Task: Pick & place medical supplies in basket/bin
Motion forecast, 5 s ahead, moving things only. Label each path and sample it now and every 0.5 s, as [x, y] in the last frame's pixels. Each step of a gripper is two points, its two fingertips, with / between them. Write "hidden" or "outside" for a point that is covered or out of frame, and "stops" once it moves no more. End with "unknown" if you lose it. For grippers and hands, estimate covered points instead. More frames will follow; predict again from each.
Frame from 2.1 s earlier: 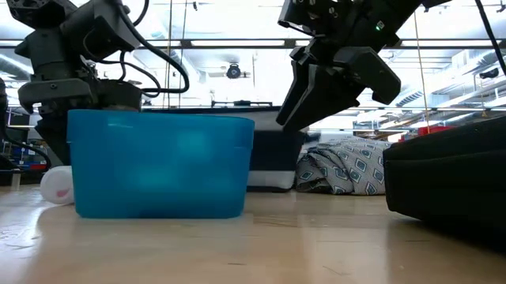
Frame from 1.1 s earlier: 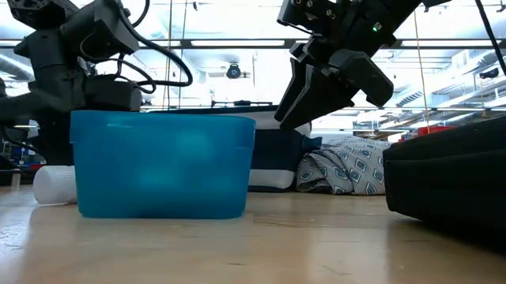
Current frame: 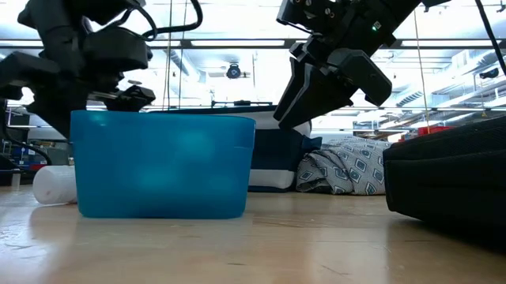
robot's left gripper: [133, 152]/[98, 156] [129, 175]/[90, 184] [127, 175]/[108, 181] [102, 177]/[91, 179] [120, 133]/[110, 134] [155, 103]/[149, 102] [179, 92]/[177, 92] [180, 93]/[179, 93] [179, 108]/[173, 106] [207, 131]/[188, 126] [213, 158]/[197, 158]
robot's right gripper: [281, 127]/[276, 117] [280, 126]/[275, 116] [280, 125]/[274, 115] [280, 125]/[274, 116] [271, 118]/[266, 110] [229, 74]/[230, 71] [215, 70]/[218, 71] [231, 82]/[228, 82] [237, 93]/[232, 92] [279, 100]/[272, 95] [289, 107]/[280, 101]

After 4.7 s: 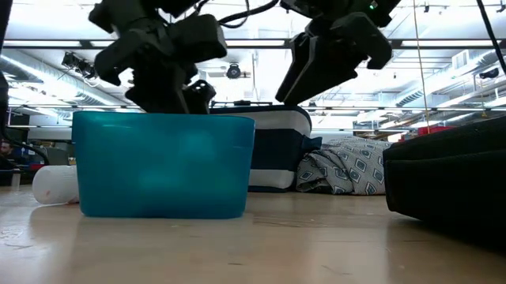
robot's left gripper: [212, 144]/[193, 142] [211, 170]/[198, 174] [208, 180]/[197, 184] [212, 177]/[206, 179] [215, 170]/[213, 171] [210, 144]/[210, 144] [213, 148]/[204, 151] [219, 168]/[205, 173] [221, 184]/[212, 191] [223, 180]/[217, 185] [222, 138]/[217, 141]

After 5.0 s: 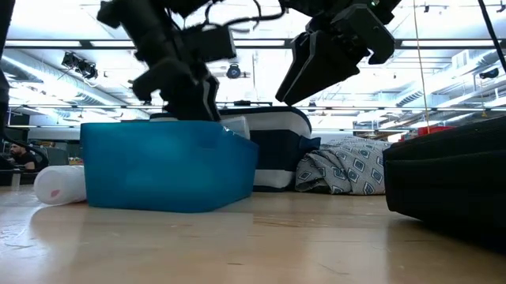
translucent white pill bottle: [226, 132] [215, 120] [198, 95] [193, 80] [197, 70] [211, 66] [215, 64] [215, 63] [214, 63] [214, 61] [226, 61]
robot's left gripper: [222, 138]/[217, 141] [216, 121]/[212, 124] [196, 99]/[193, 102] [185, 89]/[181, 90] [196, 74]/[193, 74] [212, 77]/[211, 76] [215, 73]/[214, 71] [216, 72]/[214, 71] [216, 72]/[214, 71] [215, 71]/[212, 70] [212, 64]/[205, 62]
robot's right gripper: [286, 103]/[278, 99] [256, 69]/[251, 73] [240, 64]/[239, 70] [217, 21]/[217, 32] [223, 54]/[225, 63] [224, 56]/[226, 64] [224, 58]/[226, 65] [224, 55]/[224, 60] [224, 53]/[224, 58] [224, 53]/[223, 58] [227, 58]/[226, 63]

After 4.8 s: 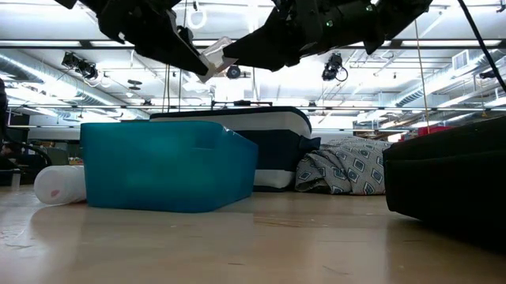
translucent white pill bottle: [214, 60] [244, 63] [287, 65] [404, 87] hidden hidden hidden hidden hidden hidden hidden
robot's left gripper: [212, 74]/[206, 72] [201, 51]/[193, 46] [196, 43]/[188, 37] [194, 48]/[186, 43] [194, 48]/[185, 44] [194, 48]/[185, 43] [192, 50]/[184, 45] [191, 52]/[183, 47] [191, 51]/[182, 46] [189, 54]/[180, 50] [178, 70]/[168, 67]
robot's right gripper: [225, 52]/[224, 57] [233, 69]/[231, 73] [297, 54]/[291, 62] [414, 75]/[401, 88] outside outside outside outside outside outside [493, 72]/[455, 85]

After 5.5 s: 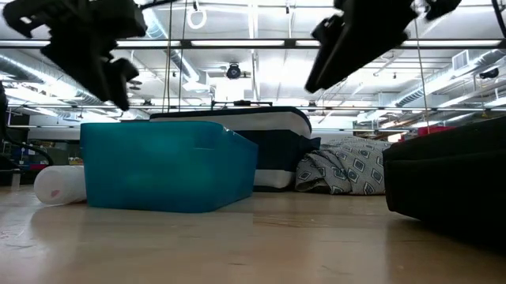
translucent blue plastic bin: [168, 166] [168, 166] [168, 166] [168, 166] [168, 166] [170, 166] [171, 166] [173, 166] [175, 166] [179, 166] [181, 166]
translucent white pill bottle: [66, 185] [66, 185] [66, 185] [66, 185] [66, 185] [67, 185] [68, 185] [73, 176] [81, 163] [128, 135] [170, 112]
robot's left gripper: [127, 108]/[109, 100] [105, 128]/[75, 112] [109, 146]/[73, 141] [116, 158]/[69, 176] [115, 146]/[62, 169] [113, 175]/[59, 200] [104, 180]/[57, 201] [102, 182]/[75, 195] [99, 167]/[71, 177] [136, 124]/[119, 131] [170, 124]/[161, 130]
robot's right gripper: [319, 89]/[307, 91] [260, 78]/[252, 82] [249, 53]/[239, 63] [258, 61]/[247, 71] [260, 64]/[249, 74] [260, 64]/[250, 74] [263, 67]/[252, 77] [266, 71]/[255, 81] [268, 68]/[255, 80] [245, 42]/[237, 53] [233, 45]/[228, 53]

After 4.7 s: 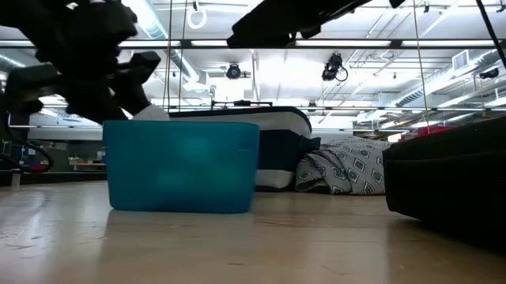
translucent white pill bottle: [149, 122] [187, 103] [213, 84] [217, 84] [218, 89] [224, 96] stops
robot's left gripper: [153, 126]/[140, 134] [191, 105]/[183, 111] [215, 85]/[212, 90] [220, 84]/[217, 88] [220, 91]/[218, 95] [227, 97]/[225, 101] [228, 97]/[226, 101] [229, 96]/[227, 99] stops
robot's right gripper: [235, 34]/[229, 45] [232, 58]/[230, 60] [234, 72]/[234, 68] [235, 81]/[237, 75] [238, 85]/[240, 76] [231, 85]/[233, 77] [231, 87]/[233, 80] [232, 96]/[234, 86] [232, 93]/[234, 86] stops

